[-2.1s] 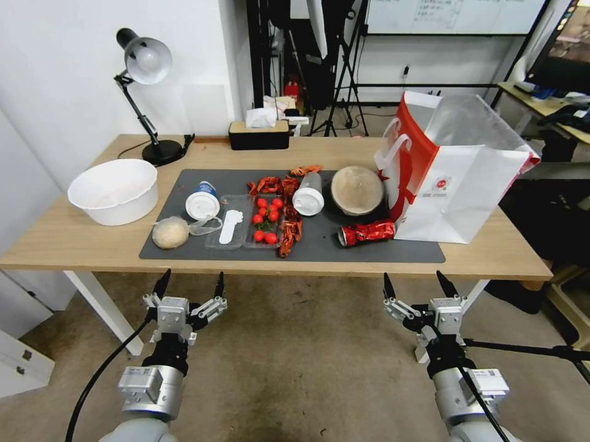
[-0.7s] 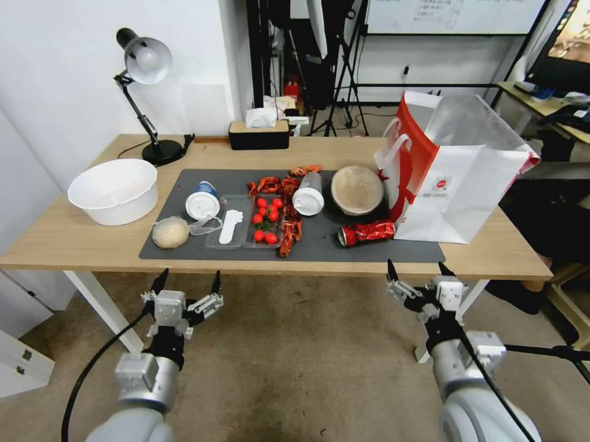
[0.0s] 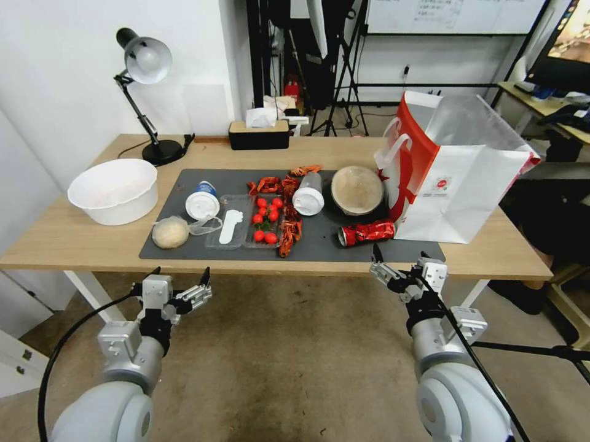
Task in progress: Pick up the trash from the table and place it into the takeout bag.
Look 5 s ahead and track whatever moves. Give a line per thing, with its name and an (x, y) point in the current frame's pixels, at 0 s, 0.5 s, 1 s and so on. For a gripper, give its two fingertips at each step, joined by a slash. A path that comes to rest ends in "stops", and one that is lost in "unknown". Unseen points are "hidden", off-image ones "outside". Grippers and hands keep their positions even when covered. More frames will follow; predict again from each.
crushed red soda can: (367, 233) (367, 233) (367, 233) (367, 233) (367, 233) (369, 231) (360, 222) (344, 208) (390, 129) (486, 67) (505, 93)
robot's right gripper: (430, 255)/(384, 249) (414, 247)/(371, 236) (376, 248)/(346, 226) (366, 247)/(341, 224) (363, 242)/(339, 219) (357, 237)/(343, 223) (358, 241)/(345, 229) (334, 222)/(320, 211) (384, 124)/(368, 113) (473, 87)/(456, 72) (480, 116)/(461, 101)

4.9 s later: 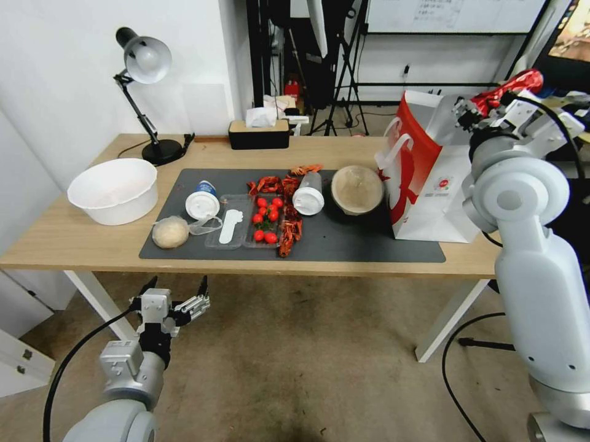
robot's left gripper: (159, 277)/(206, 277) (159, 277)/(206, 277) (159, 277)/(206, 276) (158, 275)/(205, 275) (156, 266)/(204, 266) (158, 262)/(205, 263) (158, 263)/(204, 263) (159, 263)/(205, 264) (159, 265)/(205, 266) stops
robot's right gripper: (480, 113)/(463, 99) (485, 125)/(453, 98) (472, 81)/(442, 47) (425, 145)/(376, 150) (420, 225)/(369, 231) (415, 284)/(367, 284) (408, 293)/(362, 292) (409, 258)/(367, 249) (380, 228)/(350, 210) (375, 217)/(349, 196) (370, 212)/(352, 196)

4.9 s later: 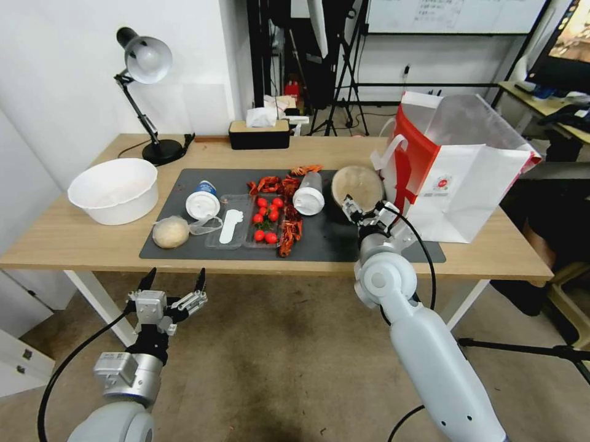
brown paper bowl: (357, 191) (351, 189) (352, 187) (355, 172) (348, 128) (383, 80) (439, 61) hidden hidden hidden hidden
robot's right gripper: (371, 213)/(350, 194) (369, 212)/(359, 204) (368, 208)/(368, 208) (374, 187)/(374, 186) (363, 151)/(363, 151) (415, 95)/(414, 95) (489, 98)/(489, 98) (506, 115)/(498, 112) (519, 98)/(485, 81) (457, 105)/(413, 98) (423, 198)/(372, 208)

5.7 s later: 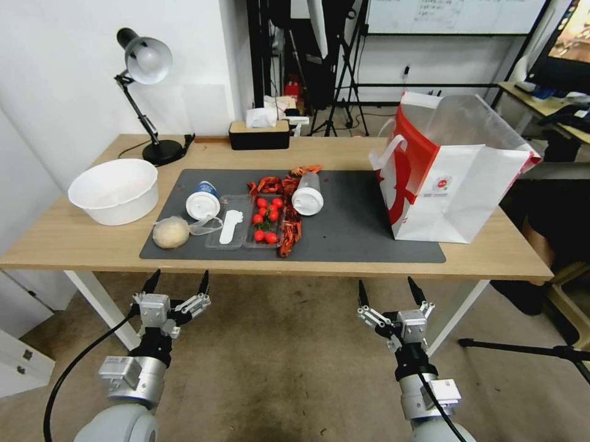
clear plastic cup with white lid: (308, 194) (308, 194) (308, 194) (308, 194) (308, 194) (308, 194) (308, 194) (309, 193) (310, 192) (337, 149) (364, 107)
robot's right gripper: (408, 276)/(362, 280) (408, 282)/(362, 284) (397, 254)/(352, 255) (369, 229)/(327, 229) (342, 207)/(304, 205) (335, 197)/(298, 194) (328, 194)/(292, 192) (329, 195)/(293, 194) (322, 196)/(295, 195) (322, 193)/(296, 192) (333, 152)/(304, 148)

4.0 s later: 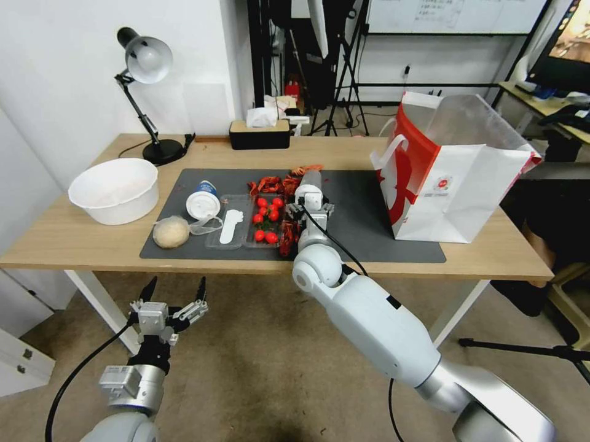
clear plastic cup with white lid: (310, 192) (337, 149) (364, 107) (420, 81) (479, 82) hidden hidden hidden hidden hidden hidden
robot's left gripper: (159, 277)/(204, 278) (159, 278)/(204, 279) (159, 278)/(204, 279) (159, 278)/(205, 278) (161, 278)/(207, 279) (162, 277)/(208, 278) (161, 275)/(207, 277) (161, 274)/(206, 276) (161, 274)/(206, 275) (160, 273)/(205, 274) (157, 258)/(202, 262)
robot's right gripper: (322, 196)/(295, 195) (322, 193)/(296, 192) (333, 152)/(304, 148) (467, 71)/(431, 61) (495, 106)/(452, 96) (502, 80)/(453, 63) (435, 92)/(388, 91) (409, 176)/(360, 187) (416, 234)/(367, 240) (423, 267)/(375, 268) (421, 268)/(373, 268)

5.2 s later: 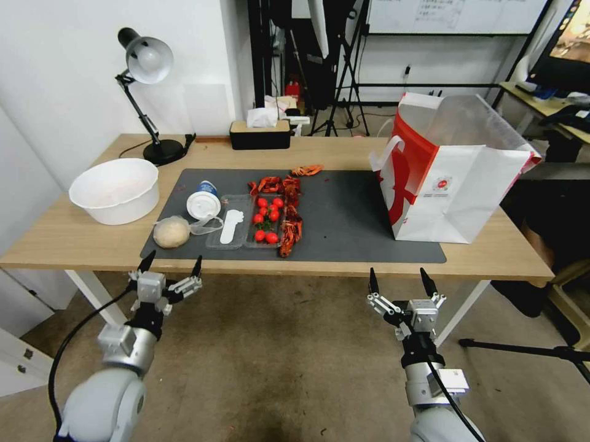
bun in clear plastic bag: (178, 231) (178, 231) (178, 231) (180, 230) (181, 228) (180, 216) (177, 202) (232, 161) (291, 124) (360, 103) (408, 100)
robot's left gripper: (158, 251)/(201, 256) (153, 226)/(193, 234) (153, 230)/(190, 237) (160, 227)/(193, 234) (166, 225)/(188, 230) (176, 225)/(180, 226) (175, 197)/(178, 198) (237, 145)/(240, 146) (302, 120)/(305, 121) (373, 94)/(375, 95) (421, 87)/(424, 88)
robot's right gripper: (421, 268)/(373, 268) (421, 265)/(373, 265) (421, 263)/(373, 263) (422, 263)/(374, 262) (422, 263)/(374, 262) (421, 263)/(373, 262) (421, 262)/(373, 261) (422, 260)/(374, 259) (424, 258)/(376, 258) (425, 258)/(377, 257) (426, 254)/(377, 253)

